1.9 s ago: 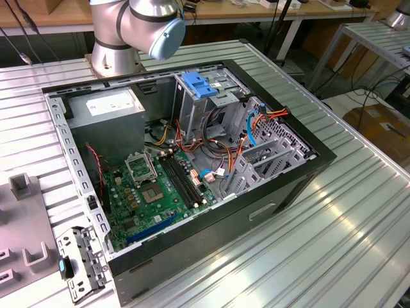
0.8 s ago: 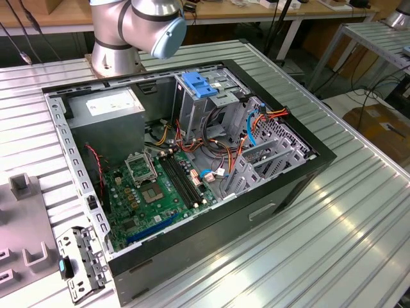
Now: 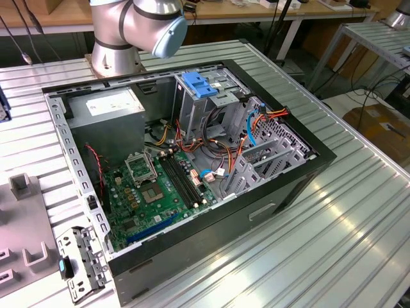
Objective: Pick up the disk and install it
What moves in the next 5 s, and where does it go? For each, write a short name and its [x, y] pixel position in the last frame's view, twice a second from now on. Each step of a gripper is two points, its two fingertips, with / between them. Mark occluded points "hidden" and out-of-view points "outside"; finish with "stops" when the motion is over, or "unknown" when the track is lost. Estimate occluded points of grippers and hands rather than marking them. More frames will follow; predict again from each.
hard disk in blue caddy: [3, 106] [9, 83] [16, 69] [23, 63] [29, 61] [39, 59] [53, 58] [63, 57] [77, 55] [90, 54] [102, 53]
gripper: outside outside outside outside outside outside [15, 33]/[18, 45] [32, 33]/[36, 44] [48, 32]/[53, 43] [62, 31]/[68, 43] [75, 31]/[80, 42]

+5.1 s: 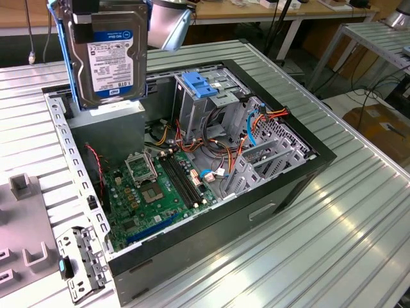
hard disk in blue caddy: [104, 53] [112, 51] [113, 51] [113, 52] [115, 53] [117, 53] [120, 54] [123, 54] [128, 54] [136, 53] [142, 52]
gripper: [78, 31]/[84, 41] [88, 30]/[95, 41] [89, 30]/[96, 41] [90, 30]/[96, 41] [91, 31]/[97, 42] [92, 32]/[98, 43] [93, 33]/[100, 44] [99, 33]/[106, 44] [104, 33]/[111, 44] [113, 33]/[121, 43] [120, 32]/[128, 42]

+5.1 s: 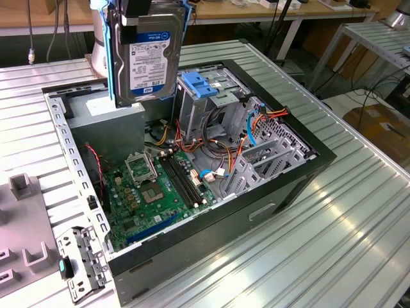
hard disk in blue caddy: [143, 52] [150, 51] [157, 50] [161, 54] [165, 58] [170, 62] [175, 67] [179, 72] [185, 78] [187, 80] [188, 80]
gripper: [121, 32]/[129, 42] [129, 31]/[136, 41] [136, 31]/[144, 41] [140, 33]/[148, 43] [144, 38]/[153, 49] [149, 43]/[157, 54] [153, 48]/[162, 59] [157, 52]/[166, 63] [164, 59]/[174, 71] [166, 61]/[176, 73] [166, 61]/[176, 73]

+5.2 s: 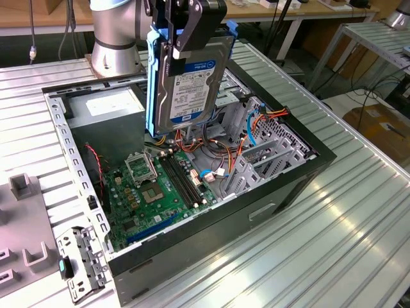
hard disk in blue caddy: [188, 80] [188, 80] [192, 80] [198, 80] [206, 81] [216, 82] [225, 83] [234, 85] [243, 86] [252, 88] [258, 93]
gripper: [166, 61]/[176, 73] [166, 61]/[176, 73] [167, 61]/[177, 73] [179, 60]/[189, 71] [186, 62]/[196, 73] [191, 67]/[202, 79] [199, 72]/[210, 85] [217, 72]/[228, 84] [230, 70]/[241, 82] [240, 72]/[252, 83] [246, 77]/[258, 88]

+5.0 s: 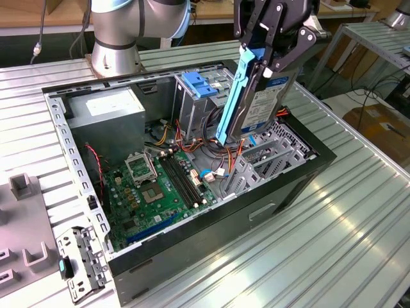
hard disk in blue caddy: [258, 93] [259, 93] [260, 94] [260, 95] [265, 98] [274, 104] [282, 105] [282, 109] [281, 113] [280, 114] [279, 116]
gripper: [246, 77]/[258, 88] [247, 77]/[259, 89] [247, 77]/[259, 89] [247, 77]/[259, 89] [251, 81]/[264, 93] [264, 87]/[277, 99] [275, 88]/[287, 99] [276, 93]/[288, 104] [275, 96]/[287, 107] [274, 99]/[286, 109] [274, 101]/[286, 111]

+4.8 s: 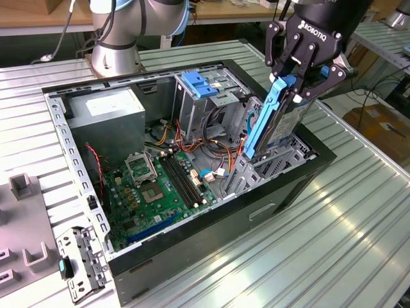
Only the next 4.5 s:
hard disk in blue caddy: [280, 116] [278, 118] [277, 119] [277, 120] [277, 121] [276, 122] [276, 122] [275, 123] [273, 127] [271, 132]
gripper: [275, 100]/[286, 110] [274, 102]/[285, 113] [272, 104]/[284, 114] [272, 105]/[283, 116] [271, 107]/[283, 118] [271, 107]/[282, 118] [271, 107]/[282, 118] [271, 108]/[282, 118] stops

